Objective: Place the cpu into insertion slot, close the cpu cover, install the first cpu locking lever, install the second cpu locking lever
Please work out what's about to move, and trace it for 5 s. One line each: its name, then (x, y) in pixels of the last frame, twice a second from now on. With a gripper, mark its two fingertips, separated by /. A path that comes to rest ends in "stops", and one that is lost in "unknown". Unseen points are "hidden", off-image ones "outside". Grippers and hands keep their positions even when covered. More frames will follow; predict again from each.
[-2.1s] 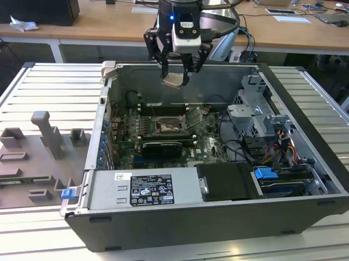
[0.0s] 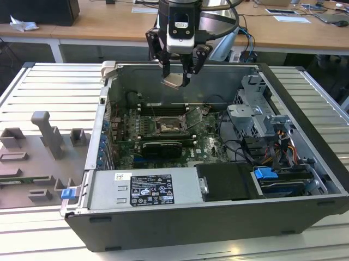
gripper: (184, 85)/(167, 78) (184, 85)/(168, 78) (184, 85)/(168, 78) (184, 86)/(169, 78) (184, 87)/(170, 78) (184, 87)/(171, 78) (184, 88)/(171, 79) (184, 89)/(171, 80) (184, 91)/(172, 81) stops

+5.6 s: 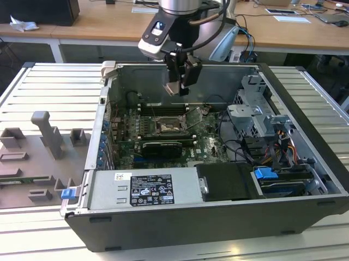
silver CPU chip: (174, 88) (175, 93) (175, 97) (175, 100) (175, 102) (174, 107) (173, 111) (171, 114) (171, 116) stops
gripper: (183, 95)/(174, 84) (182, 99)/(175, 88) (180, 104)/(176, 92) (179, 107)/(176, 96) (179, 111)/(176, 99) (178, 114)/(175, 102) (177, 118)/(174, 106) (175, 122)/(173, 110) stops

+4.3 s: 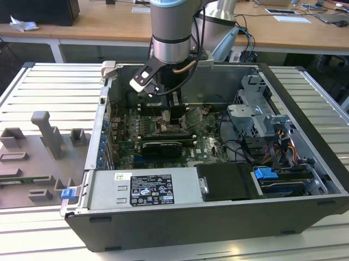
silver CPU chip: (171, 116) (171, 117) (171, 117) (170, 118) (169, 119) (169, 120) (169, 122) stops
gripper: (174, 124)/(172, 112) (174, 124)/(172, 113) (174, 125)/(172, 113) (174, 126)/(171, 114) (173, 126)/(170, 115) (172, 127)/(170, 116) (172, 129)/(170, 118) stops

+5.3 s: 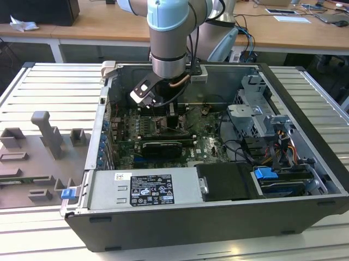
gripper: (172, 131)/(170, 120) (172, 131)/(170, 120) (172, 132)/(170, 120) (172, 132)/(170, 119) (172, 131)/(170, 120) (172, 132)/(170, 120) (172, 132)/(170, 119) (172, 131)/(170, 118) (172, 128)/(170, 118) (171, 124)/(171, 123) (171, 123)/(171, 123)

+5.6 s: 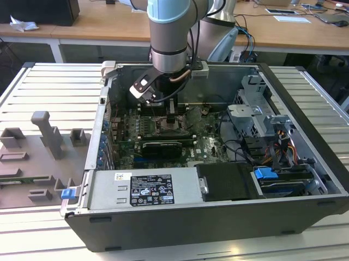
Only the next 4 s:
gripper: (171, 123)/(171, 123) (171, 122)/(171, 122) (171, 120)/(171, 119) (172, 110)/(172, 109) (175, 107)/(175, 107) (176, 107)/(176, 107) (178, 107)/(178, 107) (180, 107)/(180, 107) (182, 108)/(182, 107)

